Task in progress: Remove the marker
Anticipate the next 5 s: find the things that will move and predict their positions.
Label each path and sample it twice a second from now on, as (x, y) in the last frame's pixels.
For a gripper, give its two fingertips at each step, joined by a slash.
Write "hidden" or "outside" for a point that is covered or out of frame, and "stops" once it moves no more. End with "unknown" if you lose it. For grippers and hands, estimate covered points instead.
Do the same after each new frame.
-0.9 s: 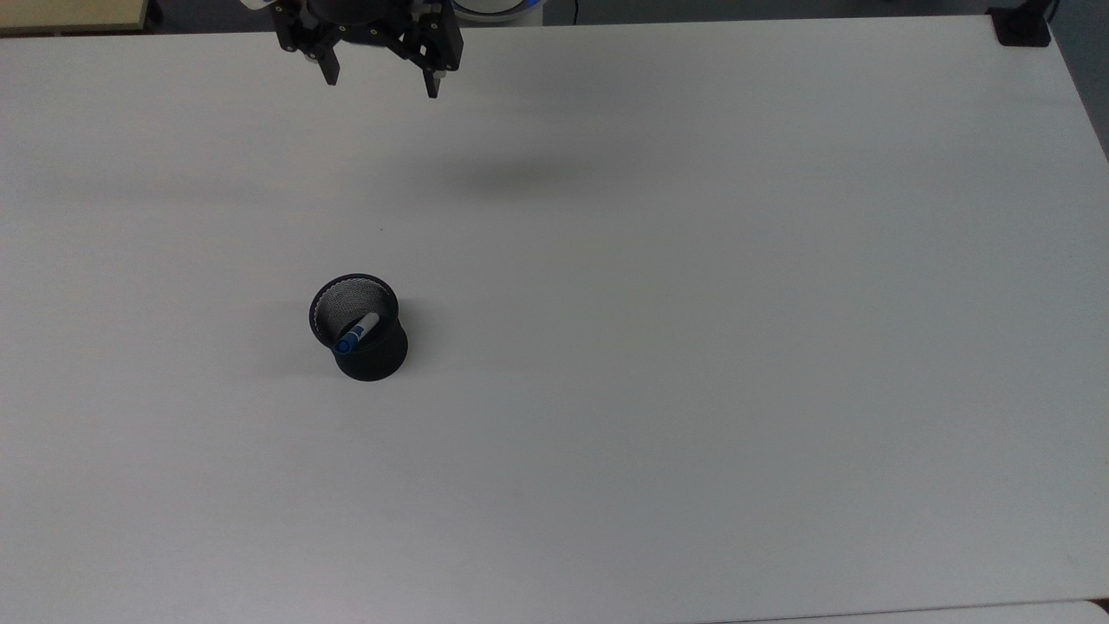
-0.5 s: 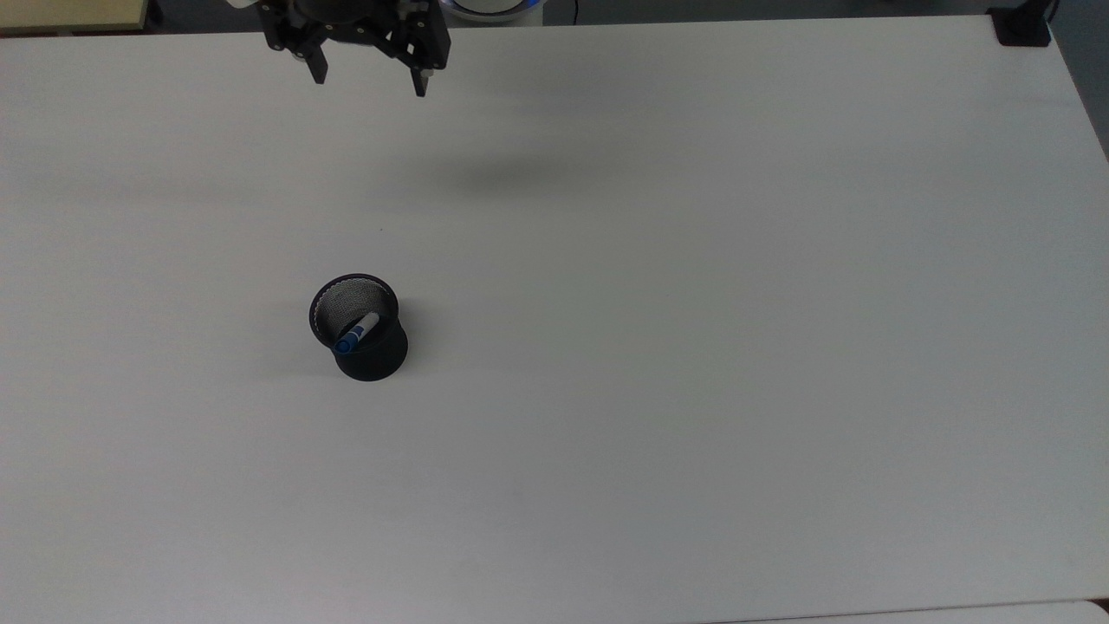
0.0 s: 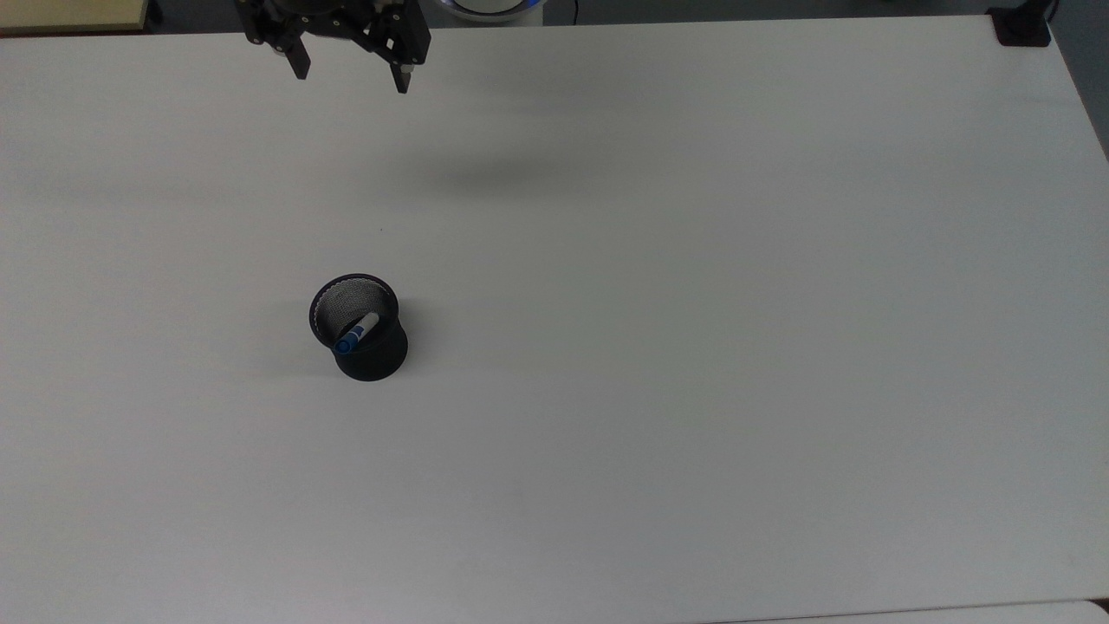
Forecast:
blue and white marker: (359, 333) (359, 333) (359, 333) (359, 333) (359, 333) (359, 333) (355, 333) (357, 333) (354, 333) (344, 330) (306, 285)
gripper: (309, 72)/(400, 84) (337, 99)/(427, 108) (330, 178)/(418, 186) (291, 267)/(366, 273) (285, 322)/(348, 327) (322, 343)/(367, 346) (330, 345)/(350, 347) (319, 346)/(362, 349) (332, 350)/(355, 352) (324, 350)/(342, 351) (274, 287)/(296, 290)

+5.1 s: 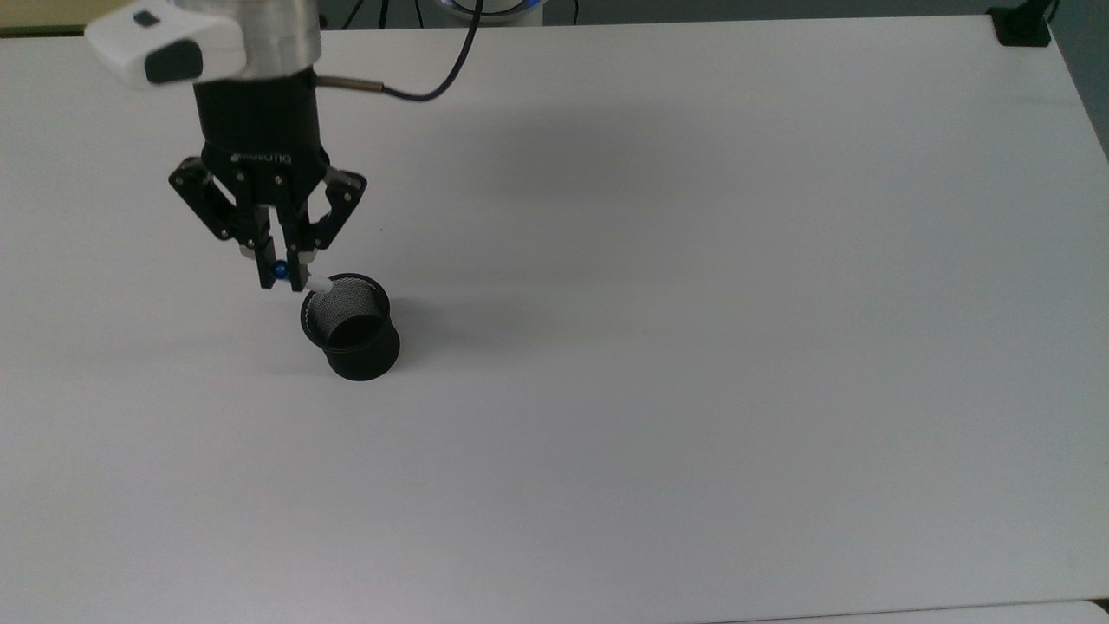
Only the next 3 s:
blue and white marker: (302, 279) (471, 192) (551, 211) hidden hidden (549, 251) (549, 251)
gripper: (274, 279)/(296, 281) (466, 215)/(485, 213) (551, 253)/(567, 251) (553, 272)/(568, 271) (535, 301)/(567, 302) (490, 277)/(573, 280) (399, 127)/(492, 138)

